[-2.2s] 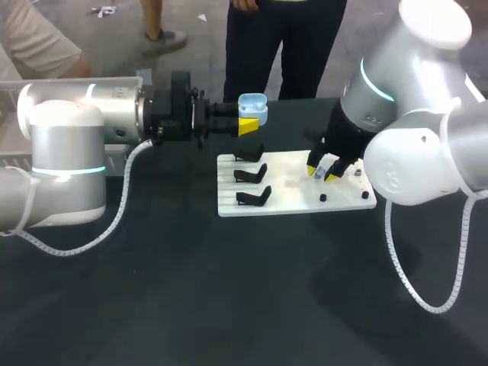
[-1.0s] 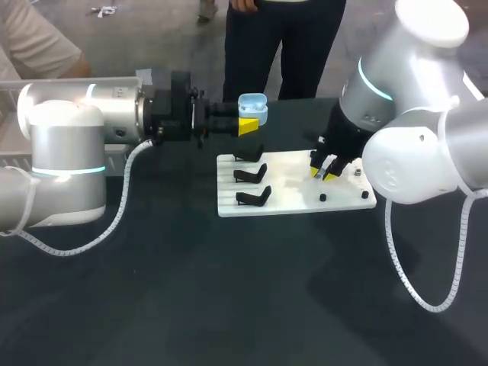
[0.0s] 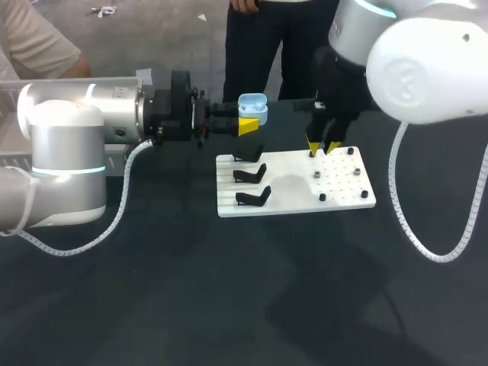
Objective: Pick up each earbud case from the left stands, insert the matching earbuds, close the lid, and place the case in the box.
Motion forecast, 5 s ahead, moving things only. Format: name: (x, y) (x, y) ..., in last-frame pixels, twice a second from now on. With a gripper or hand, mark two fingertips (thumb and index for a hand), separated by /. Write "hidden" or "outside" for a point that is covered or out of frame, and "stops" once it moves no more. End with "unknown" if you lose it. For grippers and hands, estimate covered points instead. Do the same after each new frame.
light blue earbud: (319, 149) (302, 121) (276, 102) (265, 97) (259, 96) (255, 97) (251, 98) (249, 99) stops
bystander's hand: (259, 2)/(256, 11) (262, 8)/(258, 18) outside outside outside outside outside (211, 33)/(208, 42) (200, 40)/(197, 51) (188, 37)/(183, 47) (227, 39)/(225, 49)
robot's right gripper: (317, 153)/(325, 153) (300, 126)/(308, 124) (271, 105)/(279, 103) (258, 102)/(267, 99) (257, 100)/(266, 98) (251, 102)/(259, 99) (246, 101)/(254, 99) (246, 103)/(254, 100) stops

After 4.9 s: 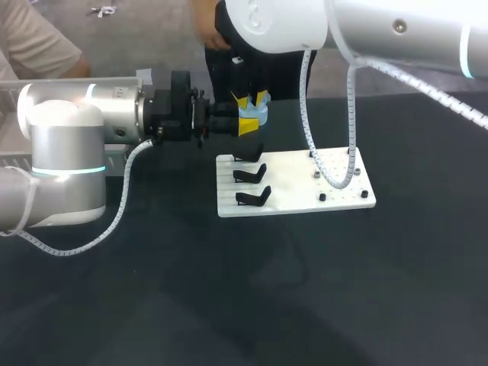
bystander's hand: (230, 40)/(227, 49) (217, 38)/(215, 48) (226, 41)/(224, 50) (226, 42)/(223, 51) (224, 42)/(221, 51) (220, 41)/(218, 50) (219, 41)/(217, 50) (219, 41)/(217, 50) (224, 37)/(218, 44) (234, 38)/(226, 47) (235, 39)/(230, 49)
robot's right gripper: (246, 106)/(253, 103) (245, 107)/(253, 104) (245, 108)/(253, 105) (245, 109)/(253, 106) (245, 110)/(252, 107) (243, 111)/(253, 108) (239, 112)/(253, 106) (240, 110)/(254, 105) (239, 93)/(255, 86) (252, 88)/(269, 83) (254, 97)/(271, 93)

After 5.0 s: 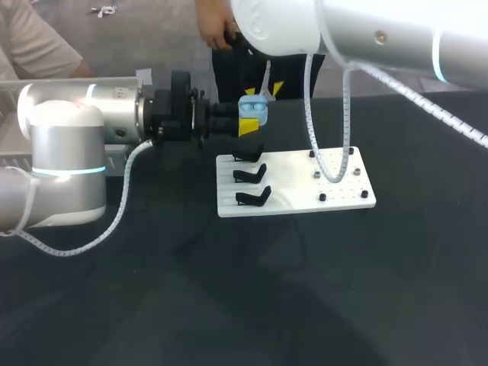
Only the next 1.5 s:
light blue earbud case: (253, 111) (253, 113) (244, 107) (167, 86)
robot's left gripper: (257, 114)/(258, 122) (257, 114)/(258, 122) (256, 113)/(256, 121) (170, 84)/(172, 93)
robot's right gripper: (254, 97)/(271, 93) (260, 97)/(278, 94) (269, 81)/(297, 79) (277, 102)/(326, 101)

